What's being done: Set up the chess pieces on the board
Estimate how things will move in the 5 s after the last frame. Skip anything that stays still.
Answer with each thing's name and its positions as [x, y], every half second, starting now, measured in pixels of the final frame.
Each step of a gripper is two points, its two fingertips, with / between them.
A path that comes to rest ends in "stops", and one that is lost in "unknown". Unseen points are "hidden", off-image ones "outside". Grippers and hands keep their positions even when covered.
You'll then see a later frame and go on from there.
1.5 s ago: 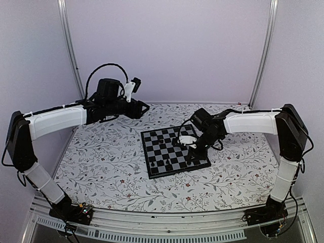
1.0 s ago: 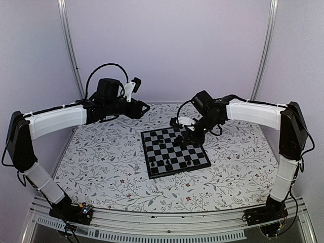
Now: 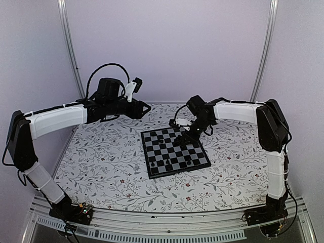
black chess piece: [182, 145] [188, 149] [194, 152] [198, 156] [198, 159] stops
robot's left gripper: [140, 104]/[150, 108] [140, 105]/[150, 109] [141, 106]/[151, 110] [141, 106]/[151, 111] [141, 106]/[151, 110] [141, 106]/[151, 110] [142, 106]/[151, 110] [142, 107]/[152, 111] [145, 113]/[153, 116] [146, 126]/[152, 132] [150, 130]/[154, 137]
robot's right gripper: [182, 144]/[184, 141] [182, 146]/[183, 144] [186, 143]/[187, 140] [199, 158]/[200, 155] [197, 160]/[198, 158] [196, 161]/[197, 159] [196, 161]/[197, 159] [195, 158]/[196, 152] [213, 147]/[215, 141] [217, 146]/[219, 140] [216, 147]/[218, 142]

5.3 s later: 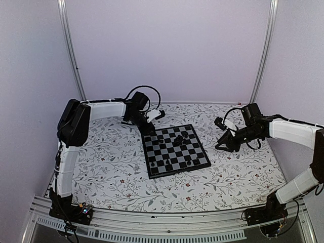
black pawn: [154, 135] [154, 135] [154, 135] [155, 136] [156, 138] [154, 135] [155, 131] [156, 131] [156, 131] [156, 131] [170, 131]
robot's left gripper: [151, 129]/[154, 134] [153, 132]/[155, 136] [153, 133]/[155, 136] [154, 135]/[155, 136] [154, 138]/[155, 139] [152, 136]/[153, 137] [154, 132]/[155, 132] stops
robot's right gripper: [216, 148]/[218, 142] [216, 150]/[218, 144] [215, 151]/[218, 146] [215, 151]/[217, 146] [211, 144]/[213, 140] [183, 132]/[185, 128] [162, 132]/[164, 128] [159, 135]/[162, 132] [158, 131]/[160, 129] [158, 130]/[159, 129] [167, 133]/[168, 132]

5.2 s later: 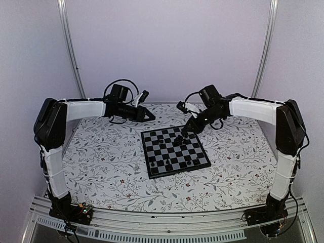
black pawn: [183, 131] [190, 140] [197, 149] [201, 155] stops
robot's left gripper: [152, 118]/[155, 118] [152, 108]/[155, 110] [151, 111]/[155, 113] [151, 111]/[155, 113] [151, 112]/[155, 114] [153, 113]/[156, 115] [163, 125]/[166, 129] [156, 137]/[160, 142] [170, 132]/[174, 136] [158, 114]/[164, 118] [144, 110]/[151, 113]
robot's right gripper: [184, 130]/[184, 129] [203, 150]/[204, 149] [203, 154]/[203, 153] [202, 156]/[202, 155] [201, 155]/[202, 153] [200, 156]/[202, 151] [212, 147]/[215, 143] [211, 151]/[213, 146] [211, 150]/[213, 145] [195, 137]/[197, 133] [184, 141]/[186, 138]

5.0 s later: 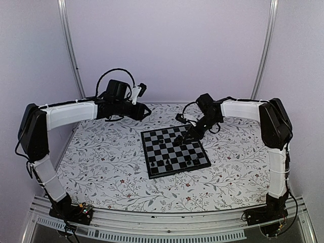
black rook: [184, 142] [184, 142] [184, 141] [185, 140] [189, 142] [200, 151] [205, 160] stops
robot's left gripper: [144, 110]/[150, 113] [146, 111]/[152, 113] [147, 111]/[153, 113] [147, 111]/[153, 113] [148, 112]/[154, 114] [148, 113]/[154, 115] [148, 115]/[154, 117] [148, 115]/[154, 117] [149, 116]/[155, 118] [150, 117]/[156, 119] [169, 128]/[174, 132]
robot's right gripper: [184, 142]/[186, 138] [183, 140]/[185, 137] [184, 139]/[186, 136] [183, 139]/[184, 138] [188, 139]/[189, 138] [201, 153]/[201, 151] [204, 159]/[205, 158] [204, 161]/[204, 159] [203, 161]/[204, 158] [212, 146]/[215, 141] [222, 142]/[225, 138]

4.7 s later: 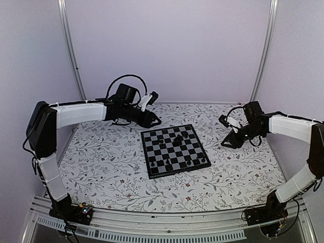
black pawn: [185, 135] [185, 135] [185, 135] [185, 135] [185, 135] [185, 135] [189, 132] [196, 136] [198, 149] [195, 156] [194, 156]
robot's left gripper: [156, 120]/[161, 123] [171, 128]/[177, 131] [161, 125]/[168, 128] [159, 127]/[166, 130] [159, 126]/[166, 130] [159, 127]/[166, 130] [159, 123]/[166, 127] [160, 105]/[167, 109] [155, 112]/[162, 116] stops
robot's right gripper: [221, 144]/[225, 140] [216, 130]/[219, 127] [192, 130]/[193, 128] [186, 136]/[189, 133] [185, 135]/[187, 132] [185, 137]/[187, 135] [186, 136]/[187, 135] [200, 138]/[200, 137] [197, 150]/[197, 149] [196, 156]/[196, 155] [194, 153]/[194, 152]

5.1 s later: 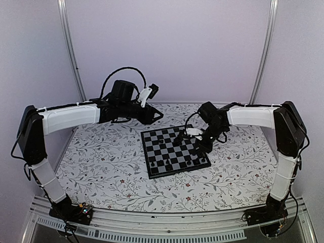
robot's left gripper: [155, 111]/[162, 116] [155, 112]/[162, 116] [156, 112]/[162, 116] [156, 112]/[162, 116] [155, 112]/[162, 116] [155, 112]/[162, 117] [155, 112]/[162, 117] [156, 113]/[162, 117] [158, 116]/[165, 121] [173, 122]/[179, 126] [178, 132]/[184, 138]
robot's right gripper: [194, 153]/[194, 152] [194, 154]/[194, 153] [194, 155]/[195, 153] [191, 145]/[192, 140] [191, 132]/[193, 123] [186, 134]/[188, 126] [186, 138]/[187, 132] [188, 137]/[188, 135] [195, 137]/[195, 136] [190, 133]/[190, 133] [188, 133]/[188, 132]

